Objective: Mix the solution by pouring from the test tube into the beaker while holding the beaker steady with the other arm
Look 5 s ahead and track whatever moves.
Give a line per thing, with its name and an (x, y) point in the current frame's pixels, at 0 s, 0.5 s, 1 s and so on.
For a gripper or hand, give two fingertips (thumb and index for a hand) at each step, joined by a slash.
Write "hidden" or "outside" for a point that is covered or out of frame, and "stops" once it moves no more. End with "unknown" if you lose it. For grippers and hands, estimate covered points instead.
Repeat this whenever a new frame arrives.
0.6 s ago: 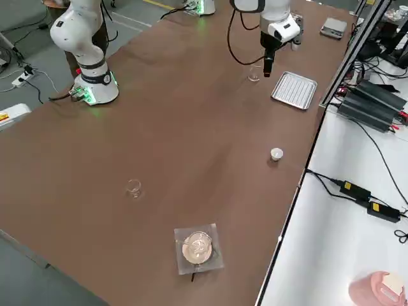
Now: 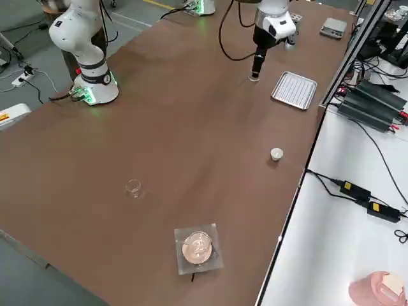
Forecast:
robot's left gripper: outside outside (286, 1)/(288, 2) (286, 2)/(289, 2) (286, 2)/(289, 3) (285, 4)/(288, 5) (284, 4)/(288, 5) (285, 4)/(288, 5) (285, 2)/(290, 5) outside/(297, 1) outside
robot's right gripper: (255, 76)/(260, 60) (249, 63)/(255, 47) (243, 62)/(252, 46) (234, 60)/(244, 45) (220, 64)/(230, 50) (202, 68)/(217, 54) (203, 61)/(217, 47) (204, 48)/(218, 35) stops

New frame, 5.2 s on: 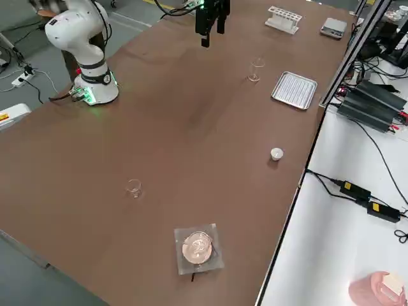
hand on the left: outside outside outside outside outside (50, 43)/(48, 48) (46, 25)/(43, 30) outside outside (115, 18)/(113, 23) outside
hand on the right: outside outside outside outside outside outside (108, 15)/(110, 19) (122, 14)/(124, 18) (129, 14)/(130, 18) (132, 14)/(133, 18) (132, 13)/(133, 17)

